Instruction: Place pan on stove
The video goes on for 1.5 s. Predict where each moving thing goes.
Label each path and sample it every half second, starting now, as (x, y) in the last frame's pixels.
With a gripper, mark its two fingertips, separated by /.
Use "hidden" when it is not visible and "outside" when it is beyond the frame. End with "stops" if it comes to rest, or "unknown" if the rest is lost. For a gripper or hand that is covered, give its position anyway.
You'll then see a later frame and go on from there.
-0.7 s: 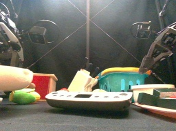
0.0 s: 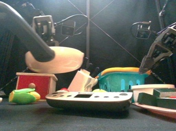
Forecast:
cream toy pan with dark handle: (45, 52) (88, 64) (102, 70) (96, 81)
left gripper: (51, 59)/(55, 59) (74, 73)/(78, 72) (85, 76)/(89, 74) (83, 82)/(88, 80)

